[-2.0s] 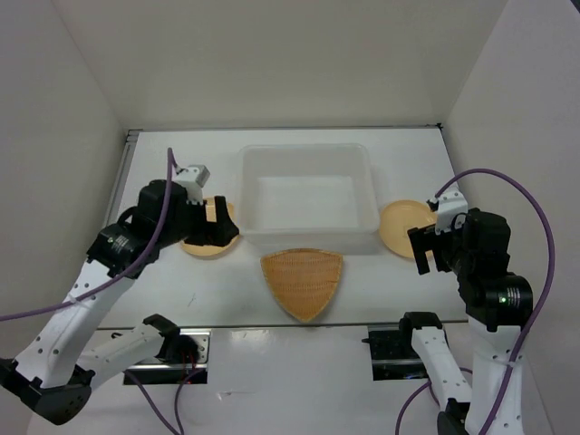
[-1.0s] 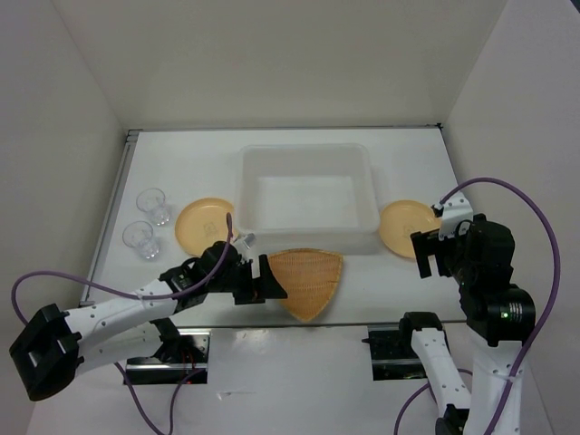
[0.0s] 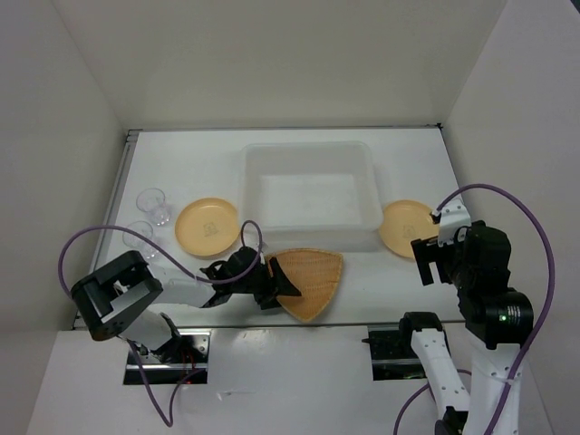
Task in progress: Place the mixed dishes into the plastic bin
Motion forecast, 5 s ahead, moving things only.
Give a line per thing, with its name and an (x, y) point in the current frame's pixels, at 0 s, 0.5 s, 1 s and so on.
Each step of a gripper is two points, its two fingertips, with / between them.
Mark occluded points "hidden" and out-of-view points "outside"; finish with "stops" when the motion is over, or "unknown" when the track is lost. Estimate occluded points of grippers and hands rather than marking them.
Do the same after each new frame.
triangular woven basket tray: (303, 281) (302, 267) (331, 175) (333, 160) (328, 181) (326, 195) stops
robot's left gripper: (289, 303)/(300, 293) (284, 292)/(284, 292) (311, 190)/(311, 190) (323, 186)/(323, 186) (315, 206)/(315, 206) (317, 221)/(329, 202) (297, 191)/(318, 170) (219, 190)/(250, 183) (210, 212)/(241, 208) (206, 229)/(237, 224) (201, 237)/(230, 230)
robot's right gripper: (425, 260)/(465, 248) (424, 263)/(464, 253) (431, 241)/(473, 238) (434, 222)/(478, 221) (427, 224)/(471, 222) (427, 223)/(471, 221) (427, 203)/(469, 200) (426, 190)/(457, 188) (419, 229)/(446, 230) (425, 239)/(449, 241) (426, 234)/(426, 234)

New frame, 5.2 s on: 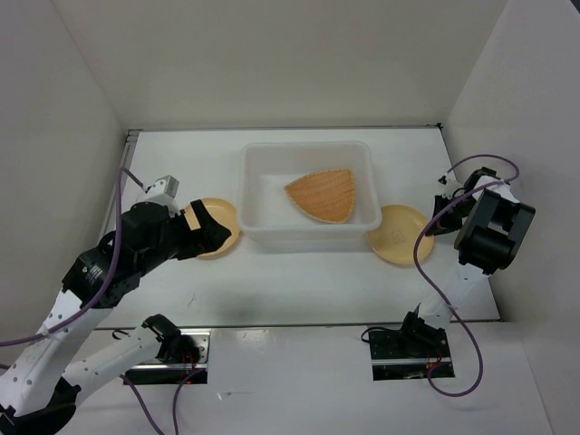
round tan plate: (400, 235) (448, 150) (374, 167) (319, 189) (323, 195) (327, 194) stops
robot's left gripper: (199, 238)/(229, 231) (195, 246)/(223, 239) (192, 242)/(223, 234) (173, 262)/(202, 248) (172, 272)/(201, 257) (187, 281)/(209, 261) (206, 294)/(208, 266) (209, 287)/(209, 260) (207, 280)/(211, 252) (201, 273)/(204, 245) (204, 254)/(210, 228)
robot's right gripper: (428, 234)/(428, 234) (489, 152)/(489, 152) (375, 146)/(375, 146) (343, 170)/(343, 170) (342, 180)/(349, 175) (366, 155)/(396, 136) (398, 216)/(431, 208) stops

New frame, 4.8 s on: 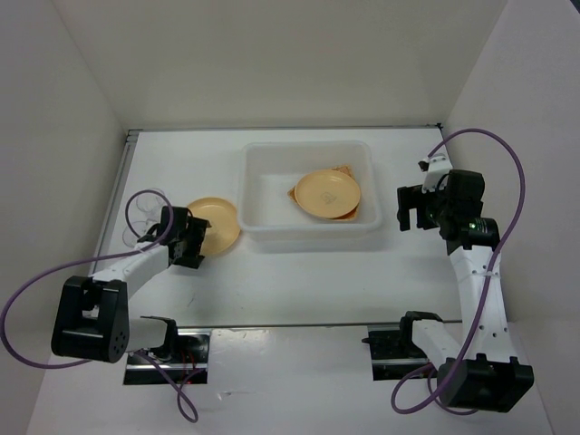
round tan plate: (208, 227) (213, 217) (216, 212) (222, 142) (278, 129) (339, 173) (331, 187) (324, 192) stops
robot's left gripper: (202, 255)/(209, 227) (209, 248)/(211, 242) (209, 238)/(209, 238) (175, 170)/(175, 170) (268, 157)/(268, 157) (311, 185)/(311, 185) (304, 198)/(307, 196) (271, 183)/(298, 174) (166, 182)/(195, 170) (152, 199)/(178, 188) (162, 210)/(178, 204)
robot's right gripper: (399, 215)/(431, 208) (399, 215)/(432, 208) (400, 215)/(433, 208) (403, 215)/(436, 209) (417, 216)/(452, 211) (413, 214)/(448, 208) stops

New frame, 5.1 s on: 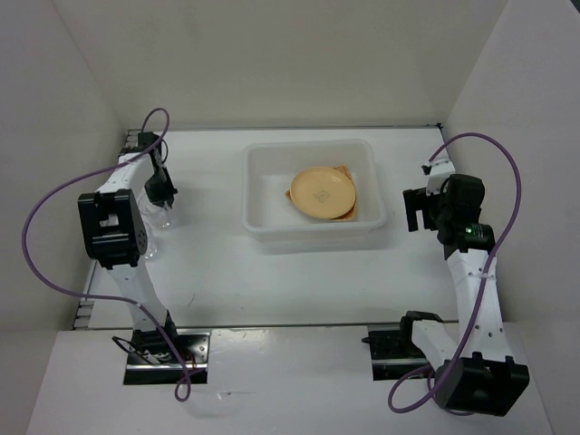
clear plastic cup: (155, 208) (186, 141) (259, 142) (269, 176) (271, 182) stops
clear plastic cup: (140, 239) (140, 239) (140, 239) (140, 239) (140, 239) (140, 239) (140, 239) (141, 234) (148, 212) (214, 170) (256, 199)
robot's left gripper: (169, 208)/(170, 207) (202, 117)/(202, 117) (269, 157)/(270, 157) (279, 176)/(280, 176) (267, 173)/(286, 175) (166, 155)/(201, 145) (132, 232)/(162, 216) (144, 234)/(170, 219) (161, 214)/(161, 214) (235, 152)/(235, 152) (268, 196)/(268, 196)

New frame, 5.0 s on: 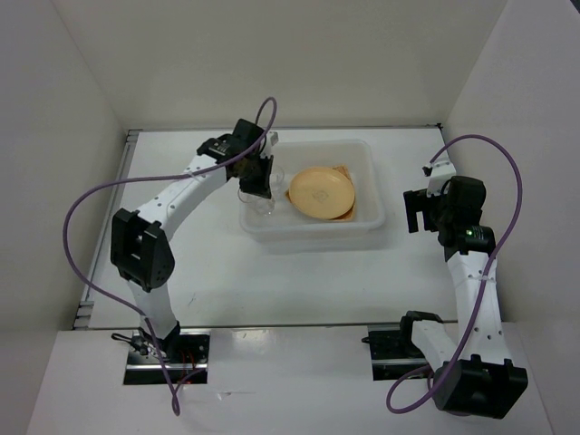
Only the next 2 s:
clear plastic cup: (256, 199) (264, 208) stops
robot's left gripper: (268, 196)/(268, 196) (274, 209)/(278, 210) (251, 167)/(280, 171) (177, 206)/(211, 207) (114, 235)/(149, 227)

